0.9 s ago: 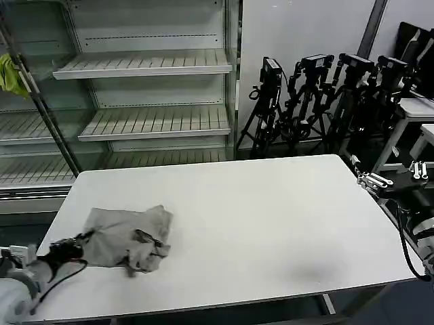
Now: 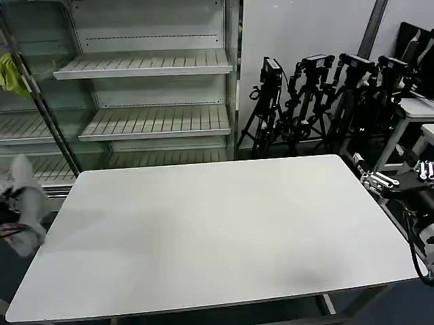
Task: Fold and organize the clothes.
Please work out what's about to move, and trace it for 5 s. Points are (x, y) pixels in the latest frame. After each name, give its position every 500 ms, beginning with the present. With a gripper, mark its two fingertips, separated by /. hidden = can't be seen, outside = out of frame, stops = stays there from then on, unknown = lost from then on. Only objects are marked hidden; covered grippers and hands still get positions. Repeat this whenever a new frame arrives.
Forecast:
gray printed garment: (26, 205) (77, 214) (128, 222) (173, 229) (191, 228) (209, 228) (213, 227) (213, 227) (213, 227) (215, 227) (218, 227)
robot's left gripper: (17, 184)/(19, 184) (113, 220)/(115, 220) (167, 225)/(168, 225) (204, 217)/(205, 217) (224, 203)/(244, 208) (228, 179)/(250, 184) (147, 173)/(171, 179) (85, 194)/(115, 199) (67, 212)/(100, 215) (62, 217)/(96, 220) (70, 218)/(103, 221)
robot's right gripper: (359, 154)/(395, 146) (360, 161)/(397, 154) (357, 176)/(393, 169) (356, 189)/(392, 182) (356, 195)/(391, 188) (351, 192)/(385, 186) (304, 213)/(331, 209) (256, 221)/(278, 220) (239, 220)/(259, 221) (247, 223)/(247, 223) (257, 226)/(257, 226)

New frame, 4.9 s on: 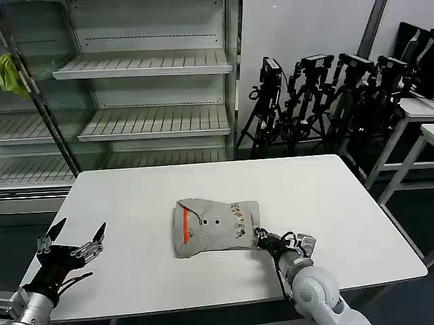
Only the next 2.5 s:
gray printed garment: (216, 227) (225, 227) stops
robot's left gripper: (68, 218)/(101, 221) (77, 217)/(110, 220) (94, 208)/(124, 211) (90, 175)/(122, 182) (89, 162)/(123, 171) (84, 157)/(118, 166)
robot's right gripper: (255, 225)/(255, 225) (256, 223)/(277, 224) (275, 211)/(299, 207) (327, 178)/(360, 171) (368, 158)/(410, 148) (379, 151)/(425, 142)

